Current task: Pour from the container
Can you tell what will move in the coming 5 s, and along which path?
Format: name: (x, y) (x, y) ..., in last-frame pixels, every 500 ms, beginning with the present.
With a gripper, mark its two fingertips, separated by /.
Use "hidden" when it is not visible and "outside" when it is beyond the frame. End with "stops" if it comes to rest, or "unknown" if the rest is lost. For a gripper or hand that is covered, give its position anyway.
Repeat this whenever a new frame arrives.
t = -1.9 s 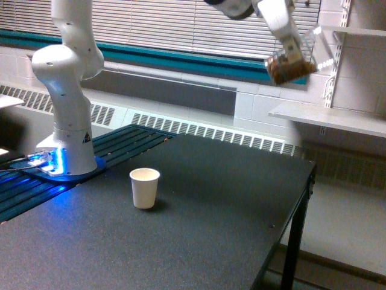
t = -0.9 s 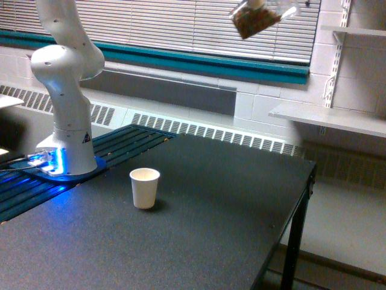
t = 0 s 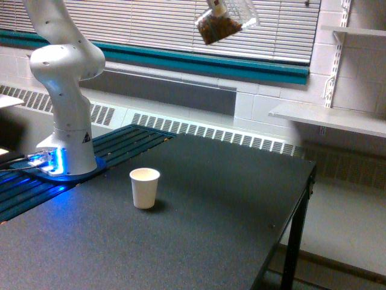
clear container of brown snacks: (227, 18) (213, 28) (201, 31) (188, 34) (175, 36) (166, 41) (156, 44) (151, 50) (148, 55) (147, 59) (146, 64)
white robot gripper: (220, 16)/(231, 11) (207, 27)/(218, 21) (193, 30)/(205, 26) (179, 33)/(193, 31) (165, 36)/(181, 36) (154, 41)/(173, 40) (142, 43)/(165, 44) (137, 50)/(161, 49) (134, 56)/(158, 54) (132, 59)/(157, 58) (131, 64)/(156, 63)

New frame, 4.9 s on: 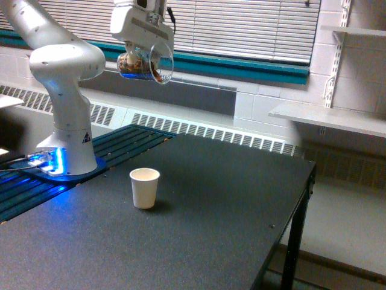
clear container of brown snacks: (146, 63) (144, 68) (143, 72) (141, 76) (139, 79) (138, 81) (137, 84) (136, 87) (136, 89) stops
white robot gripper: (131, 63)/(156, 62) (129, 68)/(155, 67) (127, 72)/(153, 71) (125, 76)/(151, 74) (123, 79)/(149, 78) (122, 81)/(147, 80) (121, 84)/(147, 82) (121, 87)/(146, 85) (120, 89)/(145, 87) (120, 90)/(144, 89) (119, 91)/(142, 90)

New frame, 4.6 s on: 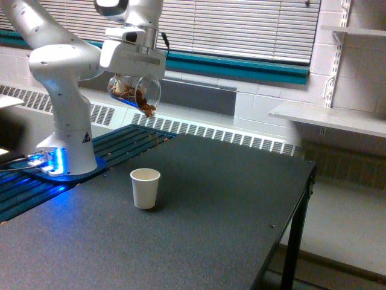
clear container of brown snacks: (135, 91) (134, 92) (133, 93) (132, 94) (130, 94) (129, 95) (128, 96) (127, 98) (127, 100) (127, 101) (126, 103)
white robot gripper: (119, 91)/(144, 89) (119, 91)/(142, 90) (118, 92)/(141, 92) (117, 93)/(139, 93) (115, 93)/(138, 94) (113, 94)/(136, 95) (112, 95)/(135, 96) (112, 97)/(135, 98) (112, 99)/(134, 100) (112, 101)/(134, 101) (111, 102)/(133, 102)

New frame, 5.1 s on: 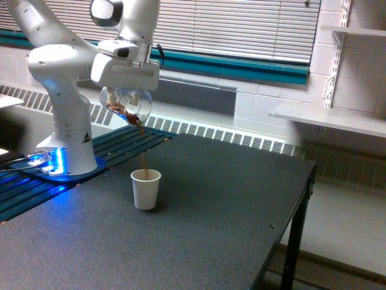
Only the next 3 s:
clear container of brown snacks: (126, 103) (125, 105) (124, 106) (122, 108) (121, 111) (120, 114) (119, 117)
white robot gripper: (111, 103)/(133, 103) (109, 104)/(132, 104) (108, 106)/(131, 105) (106, 108)/(129, 107) (105, 111)/(128, 110) (104, 114)/(127, 112) (104, 117)/(127, 115)

